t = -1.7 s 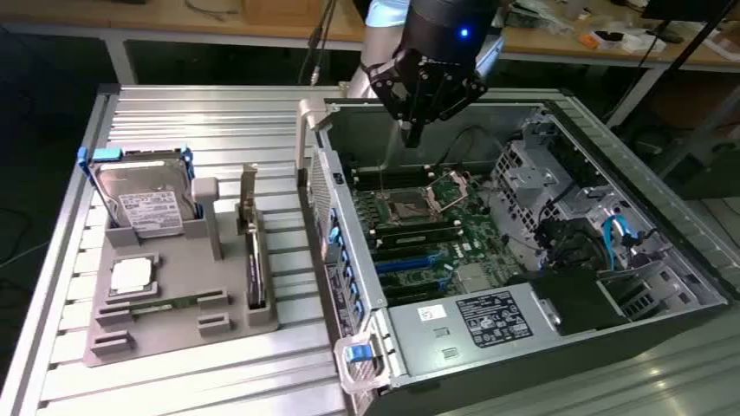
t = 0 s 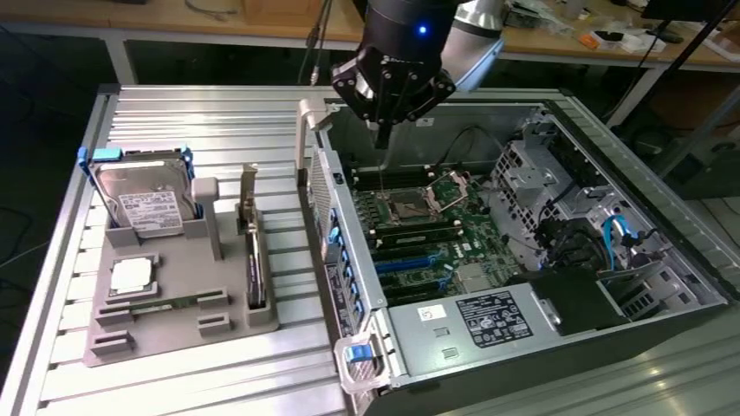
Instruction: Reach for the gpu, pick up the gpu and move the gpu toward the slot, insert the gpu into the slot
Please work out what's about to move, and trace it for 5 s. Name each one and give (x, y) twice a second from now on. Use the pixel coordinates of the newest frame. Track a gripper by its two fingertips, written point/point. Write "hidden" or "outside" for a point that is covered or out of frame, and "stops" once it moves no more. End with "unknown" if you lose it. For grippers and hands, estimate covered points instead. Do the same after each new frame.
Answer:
black two-finger gripper: (378, 148)/(384, 148) (365, 148)/(372, 148) (353, 149)/(359, 149) (340, 149)/(347, 149) (328, 150)/(335, 150) (315, 151)/(322, 151) (301, 151)/(308, 151) (285, 152)/(292, 152) (271, 153)/(278, 153) (258, 153)/(266, 153) (245, 154)/(254, 154)

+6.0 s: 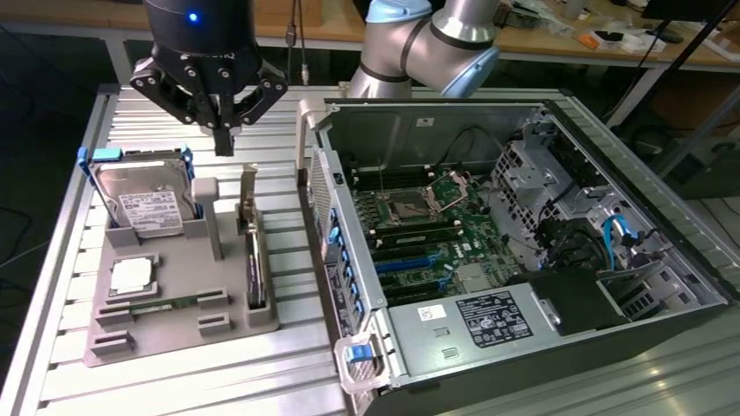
black two-finger gripper: (220, 155)/(229, 155) (217, 158)/(232, 158) (214, 161)/(236, 160) (210, 164)/(239, 163) (212, 170)/(239, 169) (212, 176)/(239, 174) (215, 181)/(243, 179) (221, 185)/(249, 184) (222, 192)/(250, 190) (223, 198)/(250, 197) (224, 205)/(251, 204)

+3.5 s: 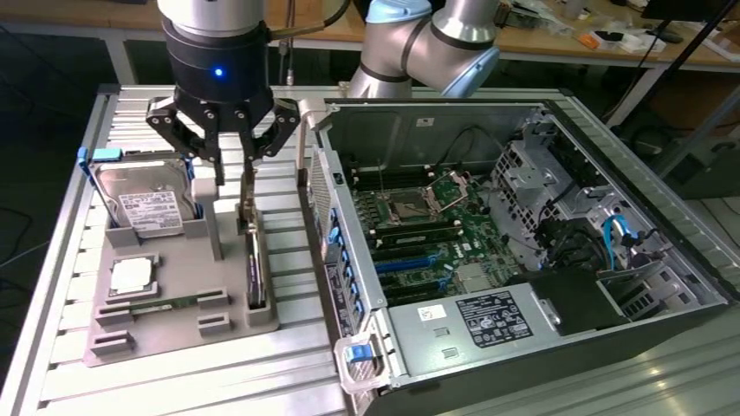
black two-finger gripper: (221, 185)/(249, 184) (222, 192)/(250, 190) (223, 198)/(250, 197) (224, 205)/(251, 204) (227, 211)/(254, 209) (231, 215)/(258, 213) (234, 220)/(260, 218) (234, 225)/(260, 223) (235, 230)/(261, 228) (237, 235)/(262, 233) (238, 239)/(262, 237)

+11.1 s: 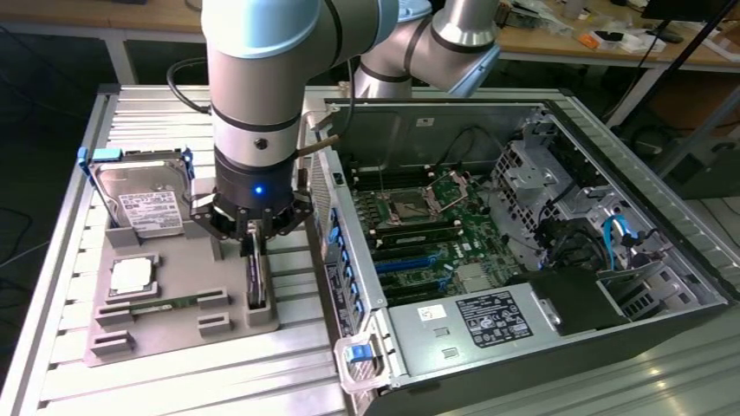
graphics card: (253, 247) (253, 244) (253, 239) (252, 231) (251, 223) (250, 216) (249, 208) (249, 198) (248, 189) (247, 177) (245, 162)
black two-finger gripper: (245, 257)/(262, 254) (244, 253)/(262, 251) (244, 247)/(262, 245) (242, 237)/(261, 235) (241, 228)/(260, 226) (240, 218)/(260, 217) (239, 209)/(259, 207) (237, 198)/(258, 197) (236, 188)/(258, 187) (234, 174)/(257, 173) (231, 156)/(257, 156)

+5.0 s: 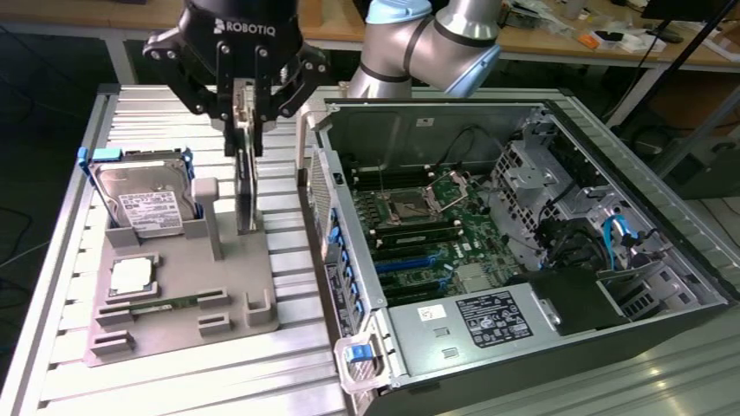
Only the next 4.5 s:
graphics card: (245, 162) (244, 145) (246, 132) (254, 127) (264, 126) (267, 126) (275, 126) (293, 126) (300, 126) (304, 126)
black two-finger gripper: (231, 156)/(257, 156) (229, 137)/(256, 137) (231, 122)/(258, 122) (238, 117)/(266, 117) (247, 117)/(276, 117) (250, 117)/(279, 117) (259, 117)/(288, 117) (276, 117)/(304, 117) (284, 117)/(311, 117) (288, 117)/(316, 117)

